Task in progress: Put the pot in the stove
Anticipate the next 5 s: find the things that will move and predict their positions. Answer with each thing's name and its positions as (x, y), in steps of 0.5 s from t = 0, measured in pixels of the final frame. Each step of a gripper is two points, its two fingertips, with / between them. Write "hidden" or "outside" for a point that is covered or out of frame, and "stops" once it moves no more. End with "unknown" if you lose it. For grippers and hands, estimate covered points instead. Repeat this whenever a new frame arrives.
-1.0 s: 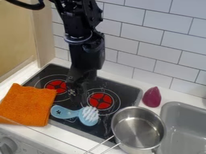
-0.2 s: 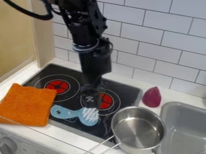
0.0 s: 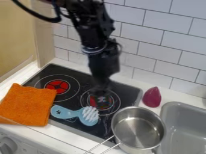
steel pot with wire handle: (137, 132) (137, 132) (137, 132) (137, 132) (137, 132) (137, 133) (127, 136) (124, 123) (119, 106) (101, 88) (82, 69)
black robot gripper: (100, 109)/(103, 102) (132, 108)/(126, 97) (137, 112)/(128, 100) (133, 121)/(124, 108) (128, 130)/(119, 116) (122, 133)/(114, 121) (117, 127)/(114, 123) (111, 114)/(108, 111) (103, 97)/(100, 95) (85, 83)/(82, 81) (67, 65)/(64, 64)

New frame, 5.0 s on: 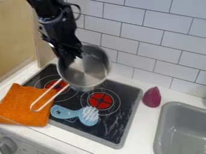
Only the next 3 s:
steel pot with wire handle: (82, 69) (68, 64) (54, 63) (52, 69) (53, 72) (51, 74) (50, 74)
black robot gripper: (67, 65)/(64, 64) (53, 64)/(50, 63) (40, 64)/(37, 63) (38, 70)/(35, 69) (40, 74)/(37, 73) (39, 74)/(30, 72) (42, 73)/(24, 68)

